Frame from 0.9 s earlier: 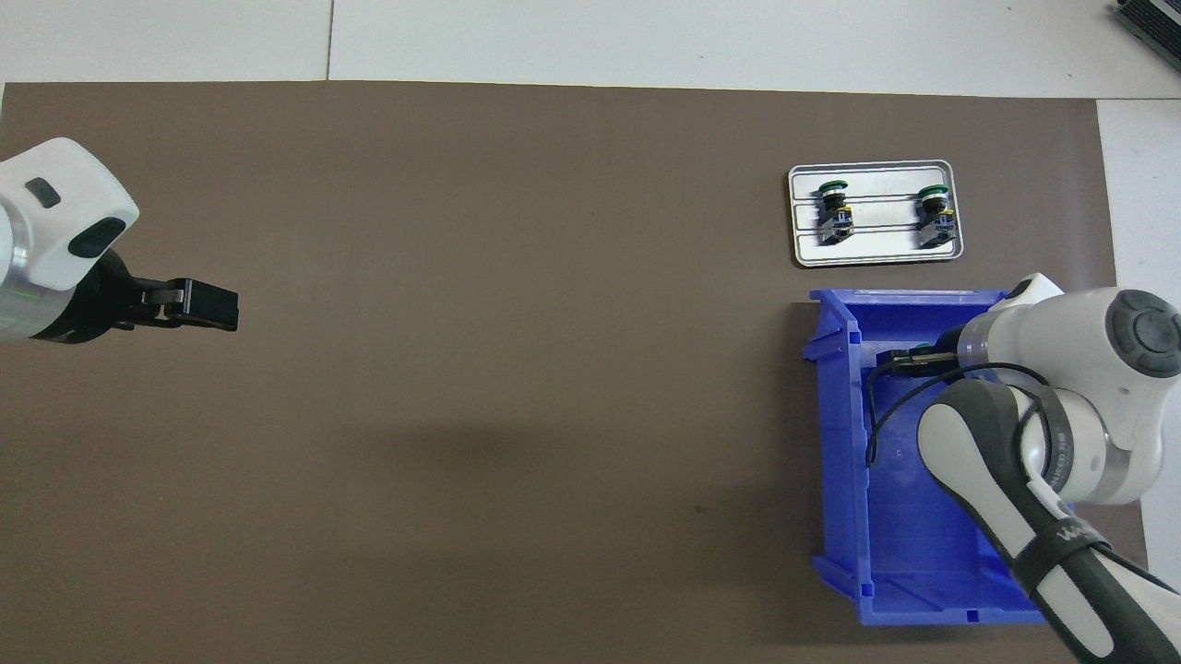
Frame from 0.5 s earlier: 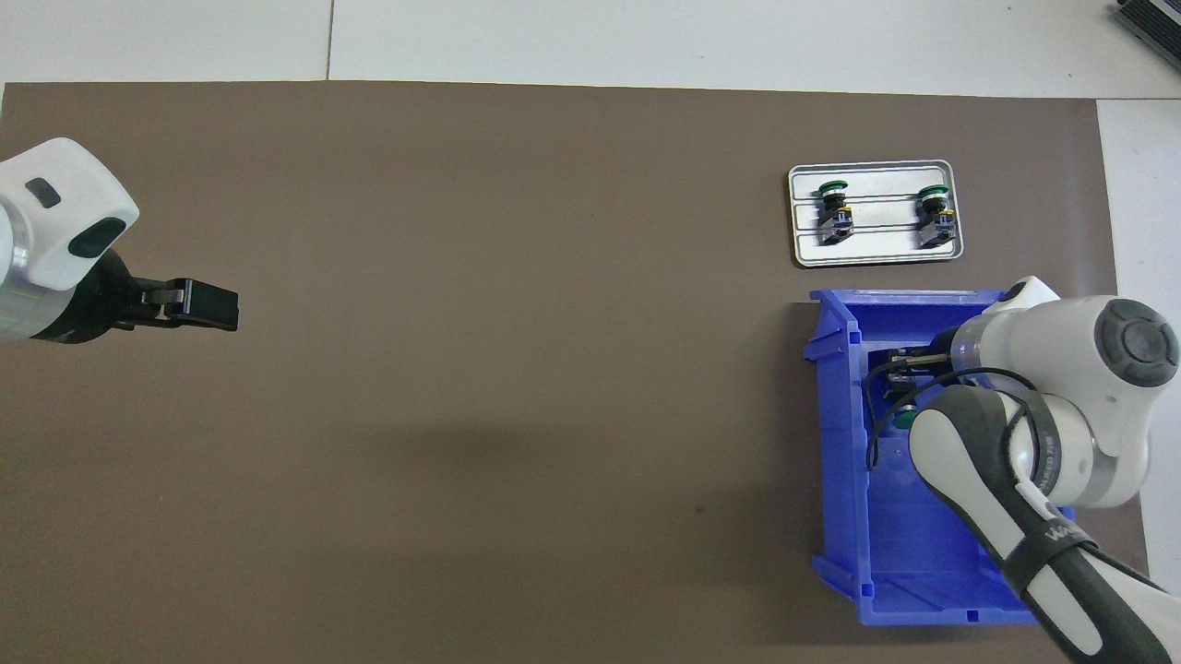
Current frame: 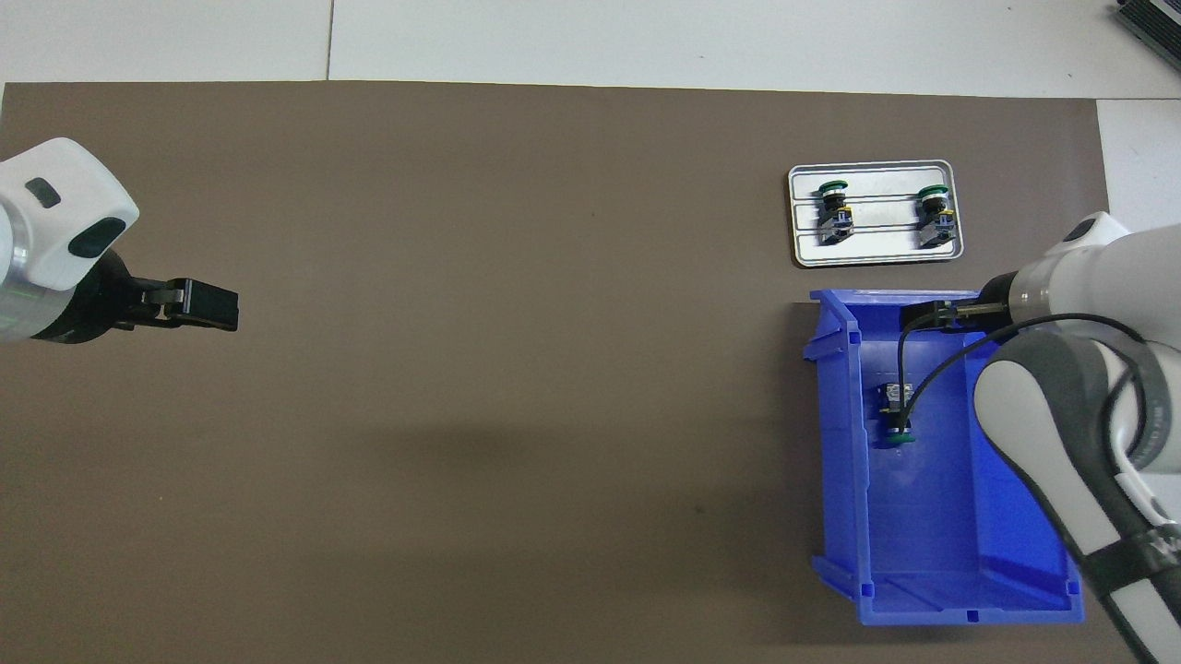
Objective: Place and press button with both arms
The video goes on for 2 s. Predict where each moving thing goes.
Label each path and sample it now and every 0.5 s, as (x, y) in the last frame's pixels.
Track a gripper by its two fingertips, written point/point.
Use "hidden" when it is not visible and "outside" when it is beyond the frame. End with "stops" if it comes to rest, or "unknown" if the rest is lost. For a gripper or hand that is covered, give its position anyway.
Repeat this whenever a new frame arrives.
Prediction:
robot's right gripper: (978, 321)/(906, 322) (1088, 290)/(999, 289) outside/(1094, 332) outside/(1089, 332) outside/(1075, 324)

